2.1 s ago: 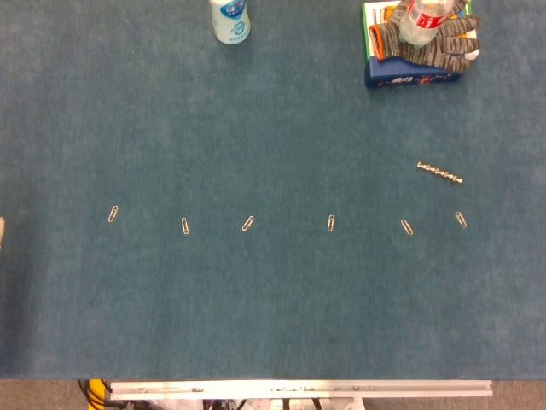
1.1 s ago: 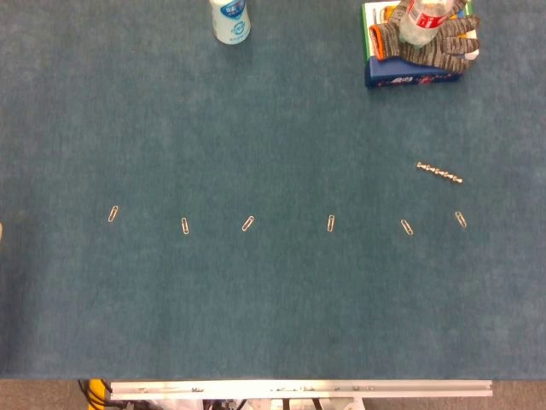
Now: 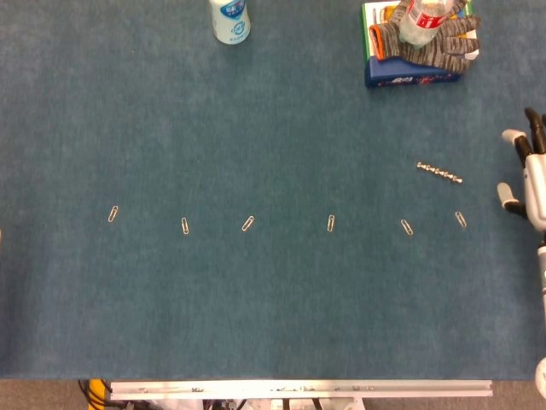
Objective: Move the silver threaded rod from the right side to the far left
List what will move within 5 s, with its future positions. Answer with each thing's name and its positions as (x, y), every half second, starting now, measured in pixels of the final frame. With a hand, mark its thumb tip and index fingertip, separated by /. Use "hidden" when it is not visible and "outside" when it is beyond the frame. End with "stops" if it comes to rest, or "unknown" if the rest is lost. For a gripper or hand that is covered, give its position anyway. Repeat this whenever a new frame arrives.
right robot hand: (502, 186)/(505, 135) (495, 194)/(497, 158) (488, 194)/(490, 160) (483, 193)/(484, 162) (473, 190)/(474, 152) (460, 192)/(462, 130) (457, 187)/(458, 125) (454, 182)/(456, 121) (455, 178)/(457, 117) stops

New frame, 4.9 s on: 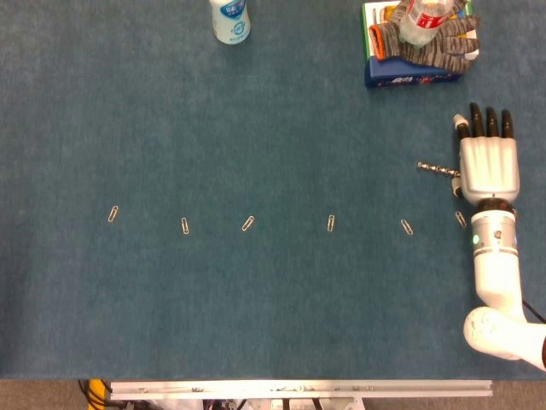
right robot hand: (456, 179)/(457, 119) (457, 161)/(460, 100) (457, 163)/(454, 120) (485, 159)/(475, 136) (481, 167)/(469, 140) (474, 167)/(463, 133) (470, 164)/(463, 142) (468, 163)/(462, 141) (464, 162)/(458, 144) (459, 162)/(453, 145) (457, 161)/(452, 148)

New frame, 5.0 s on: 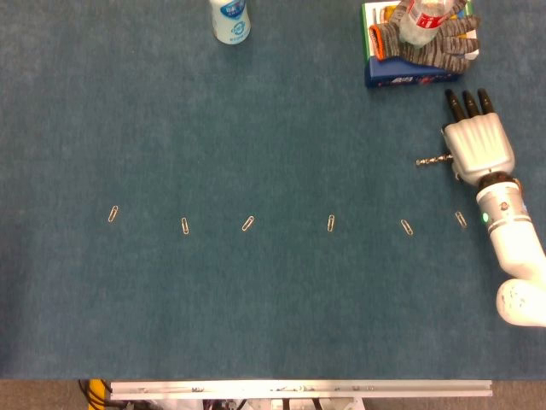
silver threaded rod: (439, 159) (439, 159) (439, 159) (436, 161) (442, 168) (467, 184) (485, 207) (488, 220) (463, 220) (425, 216) (401, 212)
metal paper clip: (461, 220) (461, 220) (461, 220) (461, 220) (461, 220) (461, 220) (461, 220) (458, 220) (440, 220) (403, 217) (379, 215)
right robot hand: (457, 161)/(452, 148) (456, 161)/(451, 149) (454, 161)/(450, 151) (451, 162)/(448, 153) (457, 169)/(453, 159) (481, 186)/(476, 175) (498, 210)/(494, 199) (500, 223)/(495, 213) (476, 222)/(470, 212) (438, 217)/(433, 207) (412, 213)/(406, 204)

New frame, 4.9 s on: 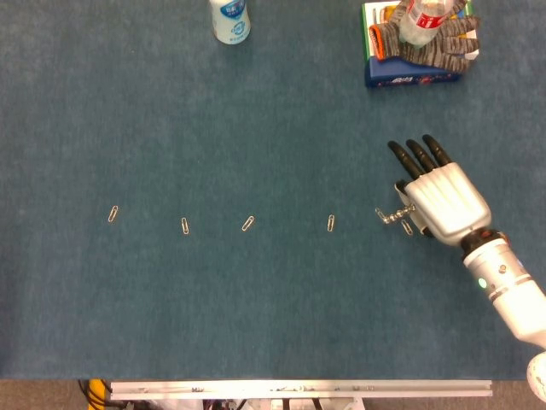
silver threaded rod: (404, 212) (392, 214) (373, 214) (360, 212) (352, 213) (342, 212) (324, 199) (303, 182) (270, 178) (273, 177) (276, 177)
metal paper clip: (381, 215) (370, 216) (352, 216) (341, 215) (333, 216) (322, 217) (304, 203) (284, 186) (251, 183) (261, 195) (266, 198)
metal paper clip: (331, 223) (331, 223) (331, 223) (331, 223) (331, 224) (329, 225) (310, 212) (290, 195) (257, 192) (262, 196) (265, 196)
right robot hand: (415, 213)/(409, 203) (403, 214)/(397, 205) (382, 214)/(376, 206) (368, 213)/(362, 205) (358, 213)/(353, 205) (349, 213)/(344, 206) (331, 200)/(325, 192) (310, 183)/(304, 175) (278, 179)/(272, 171) (278, 184)/(246, 133) (309, 180)/(272, 114)

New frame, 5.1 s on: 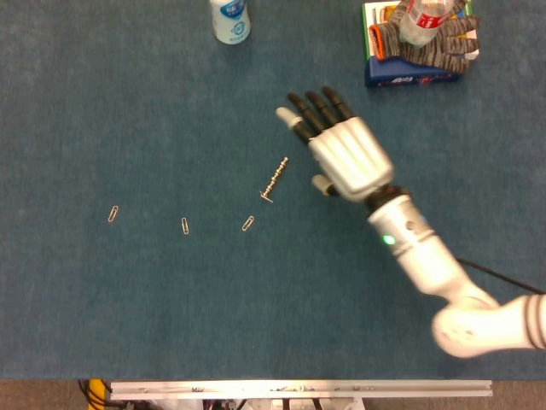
left robot hand: outside outside (64, 268)/(73, 225) (102, 268)/(122, 217) (143, 257)/(175, 222) (171, 250)/(213, 217) (188, 246)/(230, 213) (204, 242)/(250, 209) (220, 239)/(264, 208) (233, 241)/(275, 211) (238, 244)/(278, 216)
right robot hand: (317, 179)/(280, 112) (436, 171)/(413, 86) (535, 190)/(539, 98) outside outside outside outside outside outside outside outside

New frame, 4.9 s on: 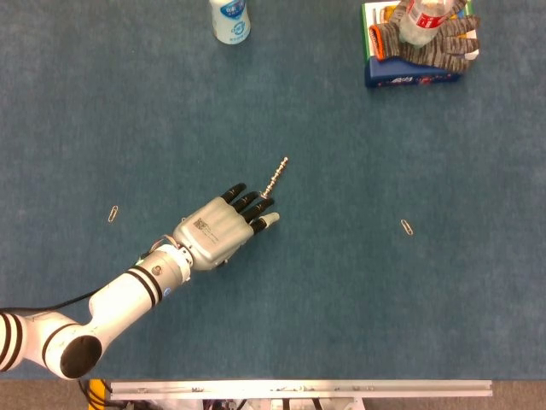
metal paper clip: (266, 198) (266, 198) (266, 198) (266, 198) (266, 198) (264, 197) (259, 194) (256, 191) (251, 184) (246, 176) (246, 175)
metal paper clip: (265, 196) (265, 196) (265, 196) (265, 196) (265, 196) (262, 195) (257, 191) (254, 188) (250, 181) (246, 174) (246, 172)
left robot hand: (236, 244)/(276, 217) (244, 242)/(284, 214) (243, 234)/(282, 209) (240, 228)/(278, 205) (244, 225)/(279, 202) (240, 221)/(274, 197) (231, 216)/(265, 189) (229, 218)/(262, 191) (227, 216)/(259, 190) (222, 210)/(253, 180) (224, 214)/(257, 173)

